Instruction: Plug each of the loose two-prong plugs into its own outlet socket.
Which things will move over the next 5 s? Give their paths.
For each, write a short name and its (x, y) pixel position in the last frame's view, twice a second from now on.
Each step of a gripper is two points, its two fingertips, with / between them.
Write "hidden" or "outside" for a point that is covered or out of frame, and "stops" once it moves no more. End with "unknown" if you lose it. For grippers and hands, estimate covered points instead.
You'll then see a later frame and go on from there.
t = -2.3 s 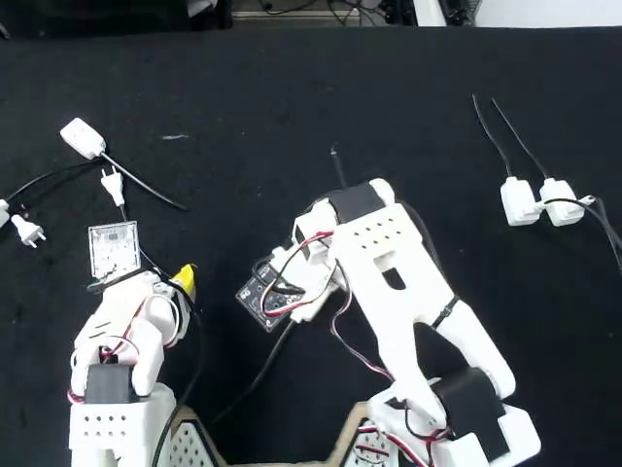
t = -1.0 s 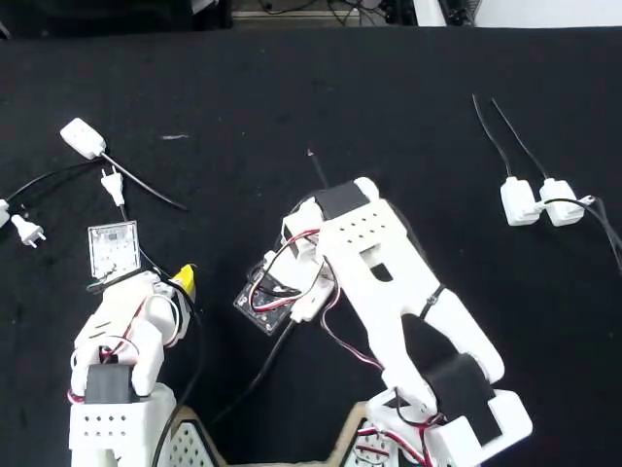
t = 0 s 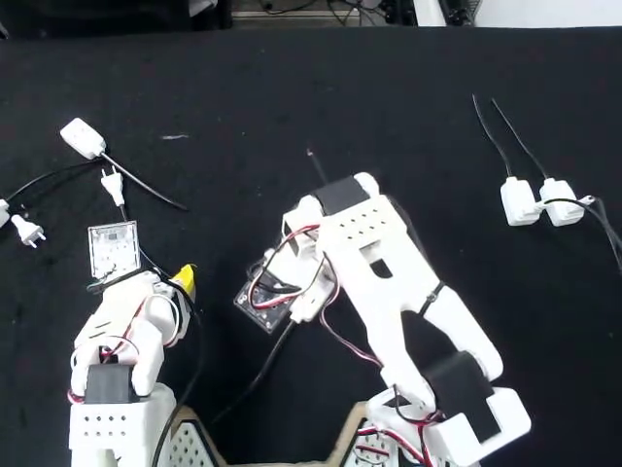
white two-prong plug with black cord: (328, 271) (329, 269) (330, 269) (327, 271) (322, 274) (322, 278) (330, 284) (335, 288) (333, 294) (327, 304) (321, 314)
right gripper: (333, 279)/(320, 265) (334, 277)/(320, 262) (335, 277)/(321, 262) (332, 279)/(318, 265) (327, 282)/(314, 267) (328, 286)/(314, 271) (335, 291)/(321, 277) (340, 295)/(326, 281) (338, 302)/(325, 287) (331, 312)/(320, 295) (325, 322)/(316, 304)

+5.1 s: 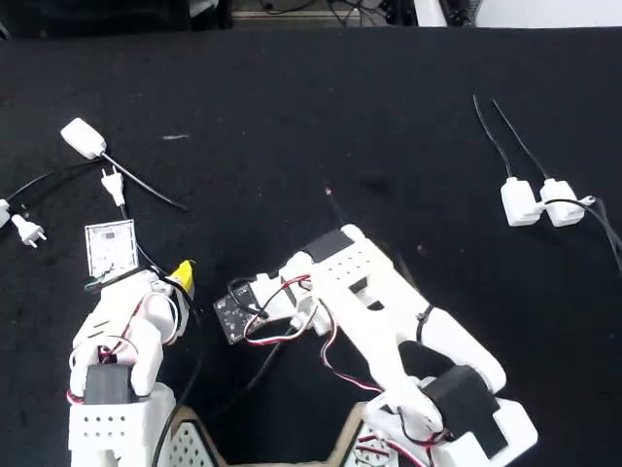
white outlet socket with black cord: (310, 309) (311, 301) (360, 245) (427, 202) (466, 192) (474, 192) (479, 194) hidden hidden (479, 194) (479, 194)
white two-prong plug with black cord: (320, 316) (320, 308) (367, 251) hidden hidden hidden hidden hidden hidden (485, 199) (485, 199)
left gripper: (191, 261)/(183, 267) (191, 261)/(183, 267) (191, 261)/(183, 267) (191, 261)/(183, 267) (191, 261)/(183, 267) (191, 261)/(183, 267) (191, 261)/(183, 267) (191, 261)/(183, 267) (179, 256)/(172, 261) (158, 245)/(150, 250) (118, 226)/(101, 230)
right gripper: (324, 324)/(315, 306) (323, 316)/(315, 298) (364, 258)/(370, 243) (426, 210)/(443, 204) (463, 197)/(482, 199) (469, 197)/(490, 200) (474, 178)/(502, 182) (442, 133)/(475, 137) (353, 186)/(382, 179) (285, 266)/(307, 250) (282, 273)/(302, 258)

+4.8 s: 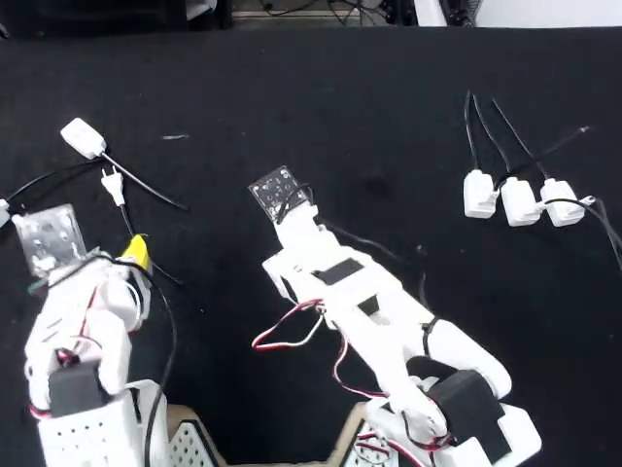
white outlet socket with black cord: (1, 214) hidden hidden (1, 214) (1, 214) (1, 216) hidden hidden (221, 268) (209, 268) (202, 268)
left gripper: (142, 235)/(134, 240) (82, 212)/(52, 214) (21, 191)/(0, 199) outside (14, 202)/(0, 202) (12, 203)/(2, 202) (12, 200)/(2, 200) (97, 213)/(86, 212) (204, 230)/(190, 227) (212, 226)/(191, 224) (191, 246)/(166, 244)
right gripper: (282, 273)/(302, 258) (282, 273)/(302, 258) (282, 273)/(302, 258) (282, 273)/(302, 258) (283, 274)/(303, 259) (283, 274)/(303, 259) (283, 273)/(303, 257) (296, 266)/(318, 254) (312, 259)/(337, 250) (319, 256)/(344, 248) (319, 256)/(344, 248)

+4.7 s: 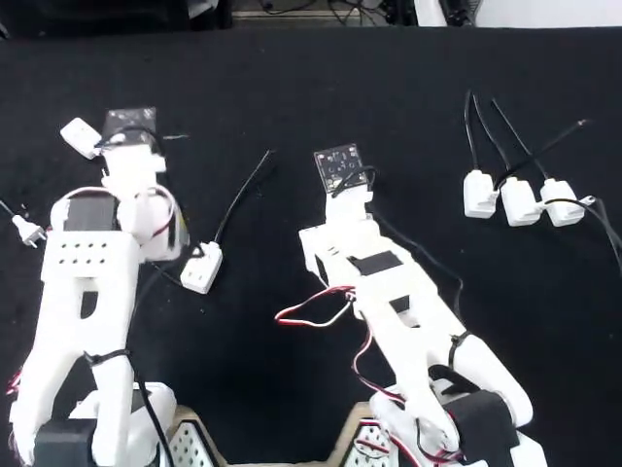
white outlet socket with black cord: (202, 268) (202, 268) (202, 268) hidden hidden hidden (219, 315) (223, 317) (231, 311) (240, 302) (249, 297)
left gripper: (186, 228)/(158, 226) (194, 259)/(171, 257) (177, 251)/(155, 253) (242, 305)/(216, 295) (217, 296)/(210, 287) (191, 287)/(204, 279) (185, 277)/(193, 276) (204, 287)/(190, 289) (210, 303)/(200, 299) (211, 282)/(199, 284) (215, 274)/(202, 279)

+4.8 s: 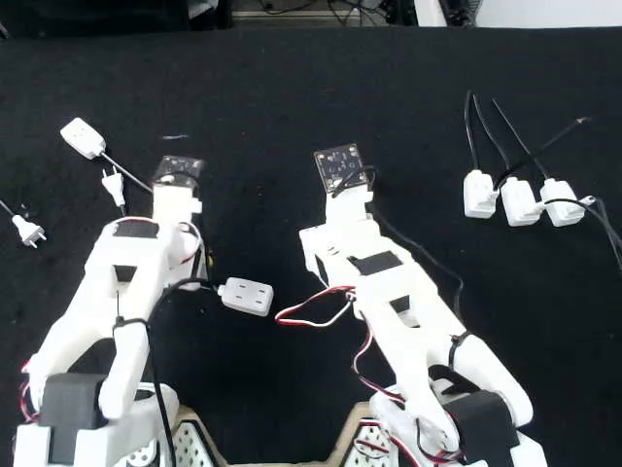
white outlet socket with black cord: (246, 296) (254, 300) (261, 304) (269, 308) (271, 309) (269, 308) (255, 303) stops
left gripper: (211, 270)/(198, 275) (221, 280)/(209, 284) (232, 291)/(219, 292) (242, 302)/(229, 301) (226, 289)/(210, 290) (206, 287)/(189, 290) (165, 300)/(148, 303) (96, 232)/(70, 236) (34, 211)/(9, 222) (36, 213)/(17, 226) (32, 212)/(19, 221)

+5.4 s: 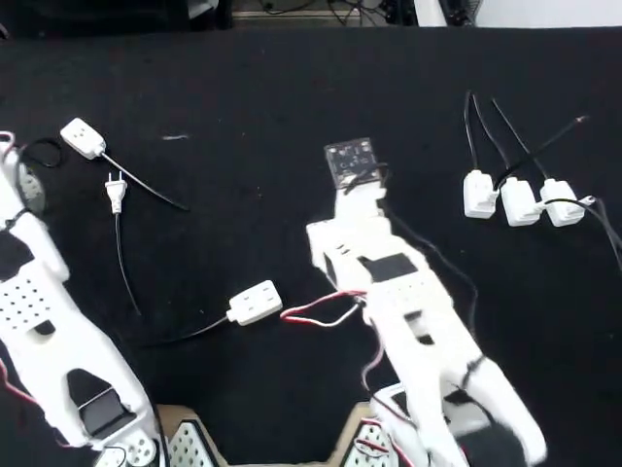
white two-prong plug with black cord: hidden (213, 234) (280, 264) (298, 281) (300, 293) (301, 306) (302, 305) (306, 303) (313, 305) (326, 314) (318, 310)
left gripper: (31, 197)/(18, 204) (208, 199)/(189, 207) (315, 247)/(296, 246) (292, 264)/(274, 263) (242, 269)/(225, 271) (192, 275)/(176, 279) (192, 273)/(176, 277) (191, 273)/(176, 277) (189, 273)/(174, 277) (179, 271)/(163, 276) (179, 271)/(163, 276)
right gripper: (325, 245)/(353, 238) (389, 238)/(418, 237) (432, 250)/(459, 252) (402, 266)/(429, 264) (355, 281)/(382, 273) (307, 296)/(334, 283) (303, 302)/(321, 290) (314, 306)/(308, 288) (321, 312)/(312, 295) (329, 322)/(321, 305) (323, 319)/(313, 302)

